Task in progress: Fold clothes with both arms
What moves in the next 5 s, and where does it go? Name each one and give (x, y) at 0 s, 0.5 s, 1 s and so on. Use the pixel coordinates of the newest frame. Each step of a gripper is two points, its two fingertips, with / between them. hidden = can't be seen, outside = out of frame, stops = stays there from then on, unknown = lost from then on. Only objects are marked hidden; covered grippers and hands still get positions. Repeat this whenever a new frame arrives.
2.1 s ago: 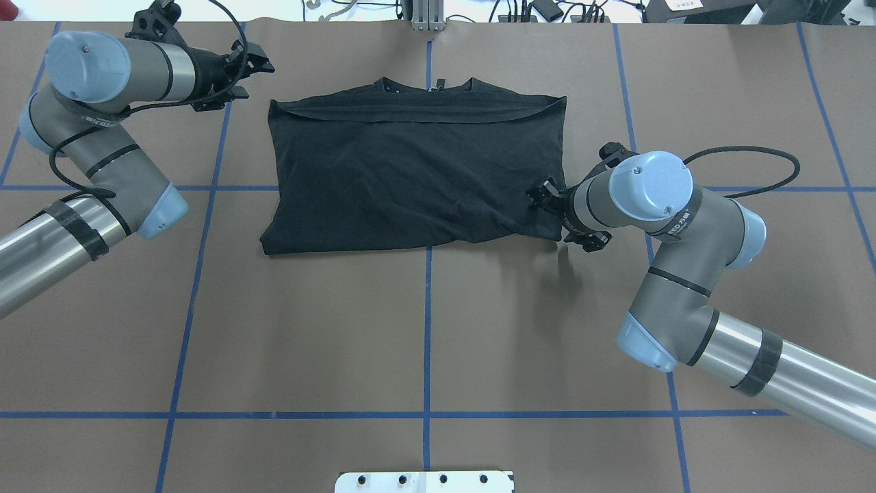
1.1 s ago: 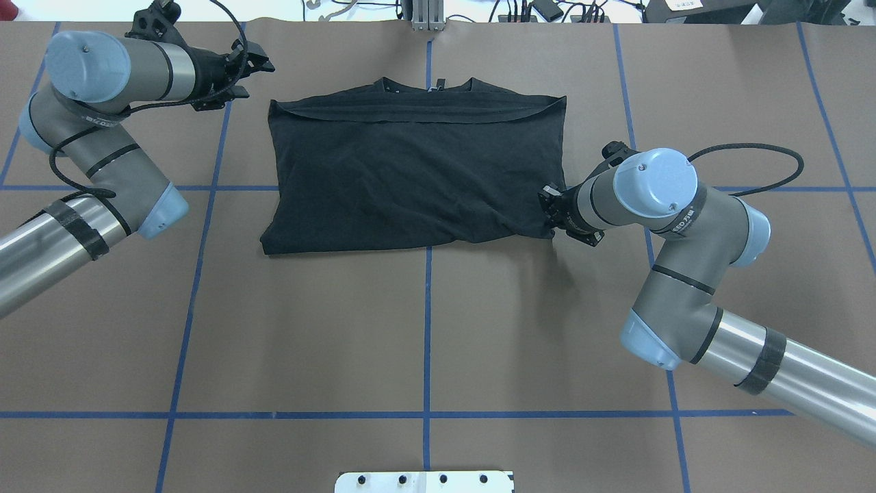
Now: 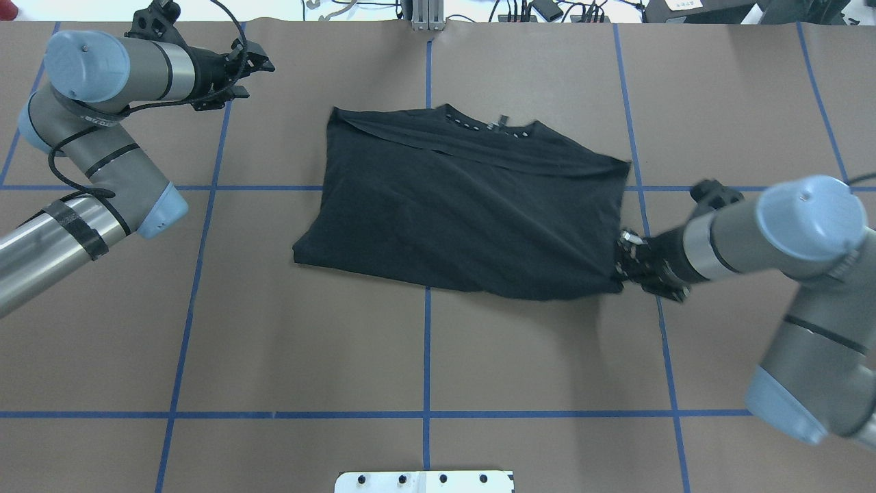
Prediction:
black t-shirt: (465, 205) (502, 272) (504, 285) (500, 290) (499, 292) (500, 291) (501, 289) (499, 283) (482, 262) (465, 240) (449, 220)
robot's left gripper: (249, 91)/(273, 67) (261, 94)/(286, 70) (288, 124)/(313, 97) (325, 217)/(352, 190) (339, 271)/(366, 248) (337, 276)/(362, 255) (349, 268)/(354, 263) (341, 225)/(341, 225) (362, 104)/(362, 103) (392, 67)/(397, 63) (338, 94)/(374, 72)
robot's right gripper: (624, 304)/(625, 305) (594, 455)/(596, 458) (569, 423)/(613, 465) (566, 327)/(607, 378) (567, 291)/(605, 341) (570, 287)/(607, 337) (571, 286)/(608, 336) (573, 283)/(610, 333) (576, 270)/(612, 320) (577, 254)/(611, 305) (575, 237)/(607, 288)

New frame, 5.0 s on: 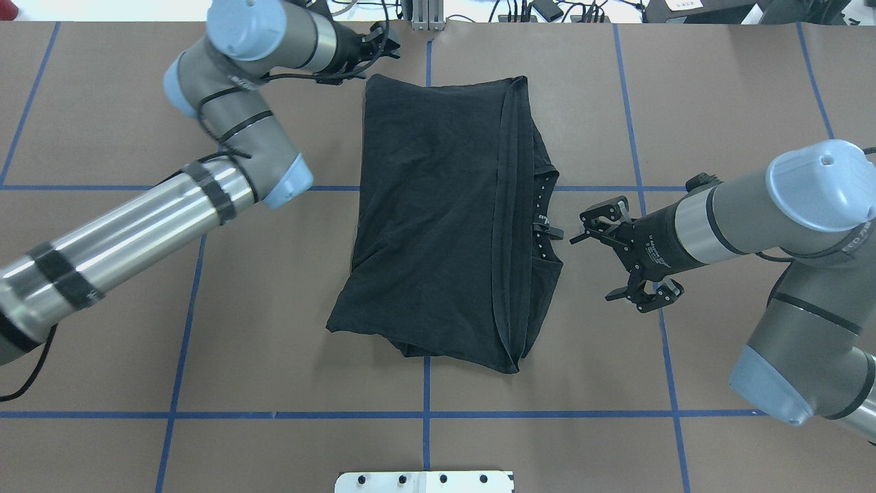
robot's left gripper: (344, 89)/(380, 68) (285, 131)/(323, 106) (283, 142)/(322, 116) (287, 147)/(325, 119) (290, 148)/(328, 121) (291, 151)/(329, 123) (292, 151)/(329, 122) (292, 152)/(329, 123) (299, 205)/(332, 172) (314, 300)/(344, 270) (325, 323)/(351, 298)
robot's right gripper: (576, 237)/(608, 288) (535, 278)/(569, 322) (494, 339)/(530, 375) (499, 315)/(531, 348) (508, 310)/(539, 341) (513, 315)/(544, 345) (520, 323)/(535, 338) (525, 328)/(526, 330) stops

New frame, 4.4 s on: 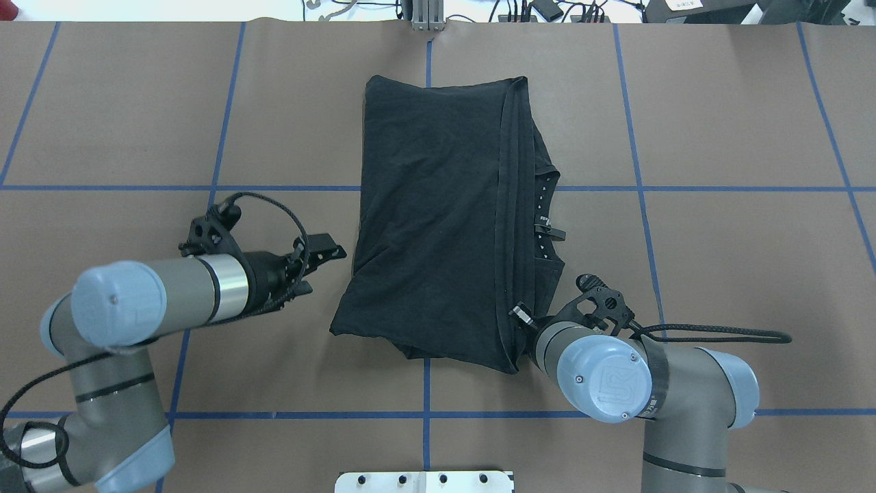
black t-shirt: (450, 222) (451, 222) (451, 222) (450, 228) (447, 246) (447, 259) (450, 225) (450, 199) (449, 187) stops
robot's left gripper: (312, 289)/(343, 258) (323, 319)/(350, 294) (337, 328)/(352, 314) (344, 333)/(345, 332) (330, 351)/(332, 350) (332, 347)/(333, 346) (332, 228)/(334, 227) (346, 136)/(347, 135) (329, 89)/(352, 67) (323, 82)/(357, 49) (318, 97)/(353, 63)
robot's right gripper: (531, 328)/(533, 330) (532, 328)/(533, 330) (531, 328)/(533, 330) (533, 328)/(535, 330) (538, 336)/(539, 338) (541, 344)/(543, 346) (542, 249)/(544, 251) (526, 157)/(527, 158) (516, 78)/(533, 96) (489, 77)/(524, 113) (471, 105)/(508, 139)

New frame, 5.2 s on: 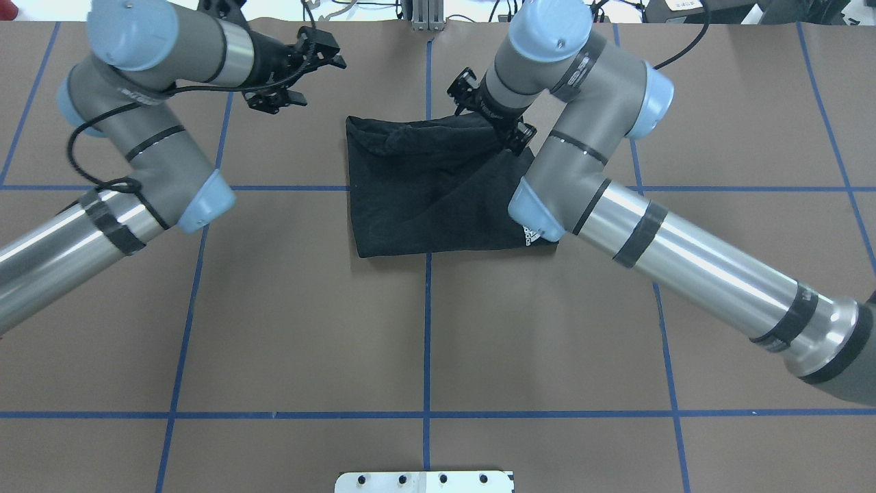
robot's left gripper: (297, 102)/(333, 69) (252, 109)/(287, 79) (247, 111)/(282, 82) (245, 111)/(281, 82) (244, 111)/(280, 81) (242, 110)/(278, 81) (238, 111)/(273, 81) (232, 108)/(267, 79) stops
robot's right gripper: (454, 124)/(491, 156) (436, 160)/(451, 172) (436, 170)/(436, 170) (430, 148)/(430, 148) (433, 133)/(433, 133) (442, 96)/(442, 96) (400, 119)/(400, 119) (394, 163)/(394, 163) (414, 158)/(414, 158) (409, 137)/(409, 137) (415, 104)/(415, 104)

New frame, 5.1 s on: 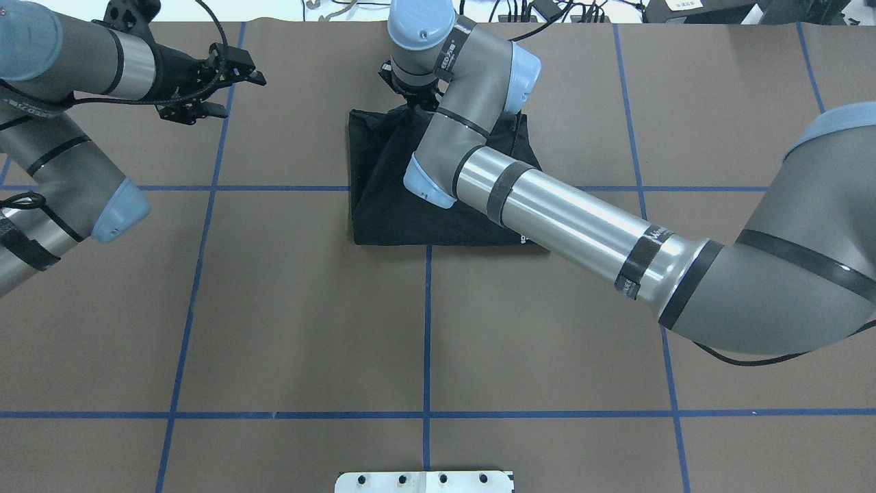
robot's left gripper: (228, 111)/(263, 81) (220, 106)/(256, 78) (138, 108)/(180, 101) outside/(41, 130) outside outside outside outside outside outside outside
robot's right gripper: (416, 94)/(416, 94) (446, 66)/(446, 66) (583, 89)/(583, 89) (769, 119)/(769, 119) outside outside outside stops

